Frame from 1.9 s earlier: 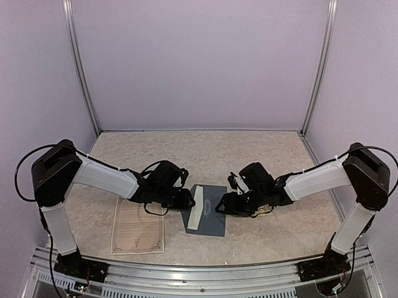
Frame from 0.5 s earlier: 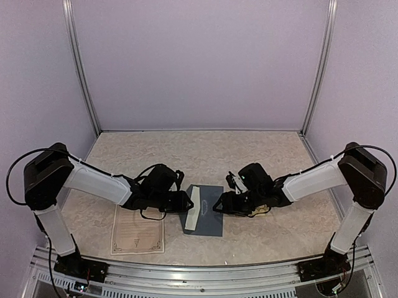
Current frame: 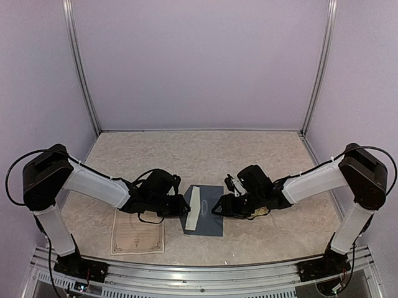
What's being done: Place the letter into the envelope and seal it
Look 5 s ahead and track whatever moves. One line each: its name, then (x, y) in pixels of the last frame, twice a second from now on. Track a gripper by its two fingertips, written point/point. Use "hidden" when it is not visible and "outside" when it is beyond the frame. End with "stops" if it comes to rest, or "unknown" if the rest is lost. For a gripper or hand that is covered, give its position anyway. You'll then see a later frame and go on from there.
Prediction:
robot's left gripper: (185, 210)/(190, 209) (189, 212)/(191, 211) (193, 212)/(195, 212) (196, 212)/(197, 212) (194, 207)/(200, 206) (192, 199)/(199, 198) (197, 197)/(203, 196) (199, 197)/(204, 196) (199, 196)/(205, 195) (168, 184)/(183, 181) (141, 206)/(158, 202)
robot's right gripper: (212, 212)/(224, 214) (211, 212)/(223, 215) (211, 212)/(223, 215) (211, 212)/(223, 215) (214, 212)/(226, 214) (215, 203)/(227, 206) (213, 200)/(225, 202) (212, 199)/(224, 202) (211, 199)/(224, 201) (208, 183)/(222, 184) (176, 190)/(189, 188)

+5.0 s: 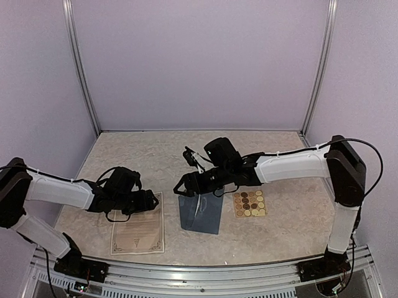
blue-grey envelope: (201, 207) (201, 207) (201, 207) (207, 214) (213, 222) (217, 226) stops
small folded white paper: (205, 208) (205, 208) (205, 208) (210, 215) (216, 222) (220, 226) stops
beige letter with ornate border: (139, 223) (147, 222) (148, 224) (150, 224) (155, 222) (162, 219) (163, 220) (165, 221) (167, 223) (168, 204) (170, 178)
robot's left gripper: (141, 206)/(158, 202) (153, 204)/(168, 202) (160, 207)/(172, 206) (148, 201)/(165, 198) (158, 202)/(174, 200) (167, 201)/(184, 202) (151, 215)/(166, 213) (151, 217)/(165, 215) (152, 217)/(166, 215) (150, 216)/(166, 214) (133, 194)/(148, 187)
robot's right gripper: (175, 191)/(188, 189) (169, 192)/(181, 191) (175, 188)/(185, 187) (180, 196)/(190, 195) (199, 206)/(210, 204) (196, 193)/(206, 193) (193, 197)/(202, 198) (191, 200)/(199, 201) (188, 202)/(194, 204) (190, 200)/(190, 200) (187, 158)/(187, 158)

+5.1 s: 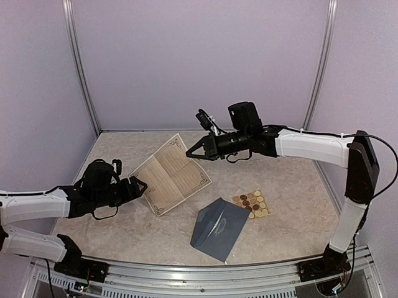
beige letter with ornate border: (170, 175) (176, 169) (185, 182) (192, 194) (193, 204) (187, 192) (186, 182) (189, 184) (191, 186) (192, 189) (202, 192)
robot's left gripper: (132, 193)/(146, 186) (125, 193)/(138, 183) (158, 190)/(167, 191) (176, 199)/(181, 200) (182, 203)/(183, 203) (177, 193)/(177, 193) (176, 176)/(176, 176) (179, 180)/(179, 180) (177, 184)/(182, 185) (182, 187)/(182, 187) (195, 190)/(196, 190)
robot's right gripper: (187, 155)/(187, 155) (196, 136)/(196, 136) (198, 143)/(198, 143) (200, 174)/(200, 174) (201, 179)/(201, 179) (204, 176)/(211, 177) (194, 180)/(200, 180) (190, 176)/(190, 176) (191, 179)/(191, 179) (192, 182)/(192, 182) (214, 203)/(227, 205)

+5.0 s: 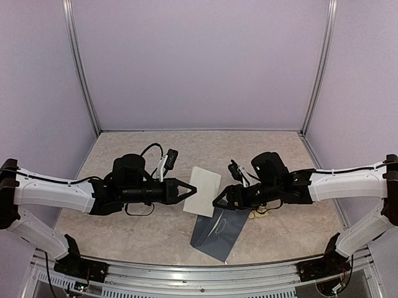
beige letter with ornate border: (202, 192) (203, 204) (203, 214) (202, 217) (201, 218) (201, 219) (201, 220) (202, 221) (202, 222) stops
robot's left gripper: (195, 190)/(196, 190) (200, 206)/(201, 206) (198, 211)/(198, 211) (194, 214)/(194, 214) (194, 217)/(194, 217) (194, 218)/(195, 218) (195, 217)/(195, 217) (191, 219)/(192, 219) (193, 221)/(193, 221) (197, 222)/(197, 222) (201, 224)/(202, 224)
robot's right gripper: (214, 203)/(227, 205) (232, 218)/(245, 221) (232, 221)/(244, 224) (230, 221)/(240, 224) (228, 220)/(237, 224) (226, 220)/(235, 224) (233, 227)/(234, 228) (234, 227)/(234, 227) (233, 226)/(233, 226) (232, 226)/(232, 226) (230, 226)/(230, 226)

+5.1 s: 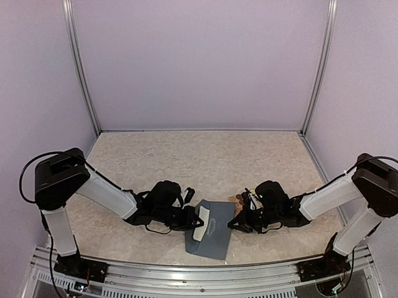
robot's left gripper: (203, 224)/(203, 224) (202, 222)/(207, 221) (190, 219)/(204, 219) (192, 217)/(203, 218) (195, 220)/(199, 220) (198, 220)/(198, 220) (200, 220)/(200, 220) (192, 208)/(203, 208) (172, 202)/(187, 200) (170, 214)/(179, 212) (179, 219)/(184, 218)
robot's right gripper: (228, 226)/(228, 226) (227, 222)/(229, 223) (231, 218)/(241, 221) (225, 223)/(235, 226) (220, 223)/(228, 225) (218, 223)/(226, 225) (218, 223)/(226, 225) (219, 213)/(231, 216) (231, 200)/(245, 204) (232, 215)/(239, 216) (220, 226)/(224, 226)

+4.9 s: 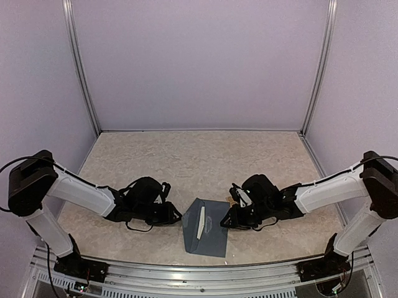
robot's left gripper: (176, 218)/(182, 217) (194, 221)/(197, 221) (201, 223)/(204, 223) (202, 223)/(205, 223) (204, 220)/(207, 219) (224, 206)/(227, 206) (236, 207)/(238, 207) stops
robot's right gripper: (221, 225)/(226, 225) (216, 228)/(221, 229) (215, 228)/(220, 229) (237, 204)/(246, 206) (254, 204)/(261, 206) (255, 201)/(260, 202) (253, 201)/(256, 202) (251, 202)/(253, 202) (251, 202)/(252, 203) (251, 202)/(251, 202) (246, 198)/(246, 198)

